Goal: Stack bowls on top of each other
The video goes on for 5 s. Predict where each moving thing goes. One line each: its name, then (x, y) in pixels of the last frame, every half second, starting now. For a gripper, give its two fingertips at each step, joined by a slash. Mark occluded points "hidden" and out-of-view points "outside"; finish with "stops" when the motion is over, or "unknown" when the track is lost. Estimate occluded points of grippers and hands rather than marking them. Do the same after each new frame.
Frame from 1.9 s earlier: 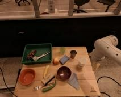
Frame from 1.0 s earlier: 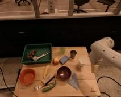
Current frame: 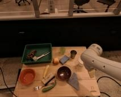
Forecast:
robot's right gripper: (92, 77)/(85, 63) (91, 80)/(82, 66) (90, 80)/(80, 67) (89, 80)/(79, 67) (89, 79)/(78, 66) (88, 78)/(78, 65) (88, 77)/(77, 64) (87, 76)/(76, 63) (86, 75)/(75, 63) (84, 73)/(76, 63) (85, 73)/(75, 62)

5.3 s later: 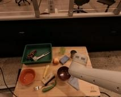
dark purple bowl: (64, 73) (64, 73) (64, 73) (64, 73) (64, 73) (64, 73) (64, 73) (63, 73) (62, 73) (62, 72) (61, 72)
robot's right gripper: (84, 73)/(75, 62) (84, 72)/(75, 62) (83, 73)/(72, 62) (80, 76)/(69, 66) (77, 80)/(65, 72) (75, 82)/(63, 75) (75, 82)/(64, 76) (72, 80)/(68, 78) (71, 79)/(70, 78) (73, 78)/(72, 78) (74, 77)/(73, 77)

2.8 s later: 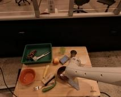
dark purple bowl: (64, 73) (63, 73) (63, 73) (62, 72) (61, 72) (61, 72) (60, 71) (59, 71) (59, 71) (58, 71) (57, 70)
robot's right gripper: (75, 82)/(63, 75) (73, 81)/(67, 77) (71, 79)/(70, 78) (71, 79)/(70, 78) (73, 78)/(72, 77) (75, 77)/(74, 76) (76, 76)/(75, 75) (75, 75)/(74, 74) (71, 75)/(70, 75) (68, 76)/(67, 75) (65, 76)/(64, 75)

